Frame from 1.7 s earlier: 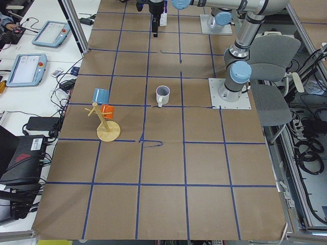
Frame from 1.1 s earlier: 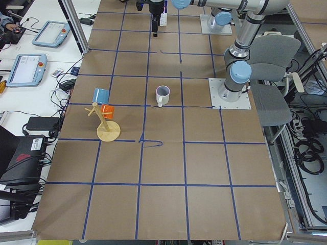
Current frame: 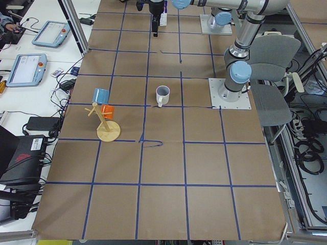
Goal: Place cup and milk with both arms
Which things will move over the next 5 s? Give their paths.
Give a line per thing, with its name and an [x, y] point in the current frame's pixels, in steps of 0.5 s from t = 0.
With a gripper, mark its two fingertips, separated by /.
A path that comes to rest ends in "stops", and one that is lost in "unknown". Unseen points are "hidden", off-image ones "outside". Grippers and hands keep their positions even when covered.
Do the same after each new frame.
white mug: [163, 95] [163, 95] [163, 95] [163, 95] [163, 95] [163, 95] [163, 96] [163, 96] [163, 96] [164, 97] [162, 88]
robot's left gripper: [156, 38]/[158, 28] [156, 37]/[158, 27] [156, 38]/[158, 28] [156, 38]/[158, 28] [156, 38]/[158, 28] [160, 43]/[162, 33] [165, 69]/[167, 58] [167, 92]/[171, 82] [166, 93]/[170, 85] [167, 91]/[169, 87] [165, 89]/[166, 88]
robot's right gripper: outside outside outside outside [159, 2]/outside [162, 5]/outside [162, 7]/[162, 1] [163, 8]/[162, 2] [163, 8]/[163, 3] [163, 7]/[163, 4] [161, 4]/[161, 1]

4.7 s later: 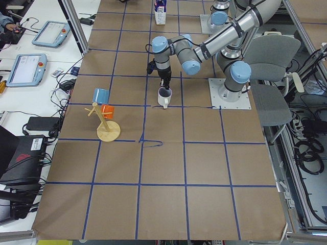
white mug: [165, 97] [161, 80] [157, 64] [157, 53] [162, 50] [166, 46] stops
blue and white milk carton: [160, 11] hidden hidden hidden hidden [157, 20] [159, 24] [161, 27] [162, 29] [163, 32] [163, 32]
robot's left gripper: [168, 90]/[168, 89] [161, 84]/[162, 84] [157, 60]/[157, 59] [162, 43]/[162, 42] [167, 42]/[167, 42] [167, 41]/[169, 38] [163, 37]/[166, 28] [163, 32]/[164, 22] [162, 35]/[163, 25] [152, 37]/[153, 27] [149, 35]/[150, 25]
robot's right gripper: [162, 6]/[162, 3] [160, 3]/[159, 0] [158, 3]/[158, 1] [156, 6]/[157, 4] [157, 9]/[158, 7] [159, 13]/[160, 10] [161, 17]/[162, 14] [163, 21]/[164, 18] [165, 24]/[165, 22] [165, 27]/[166, 24] [161, 27]/[162, 22]

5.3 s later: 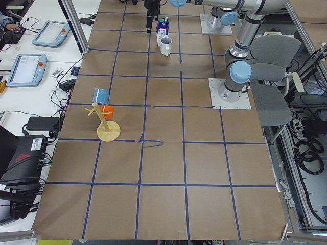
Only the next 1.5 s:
robot's right gripper: [158, 22]/[160, 16] [155, 8]/[157, 1] outside outside

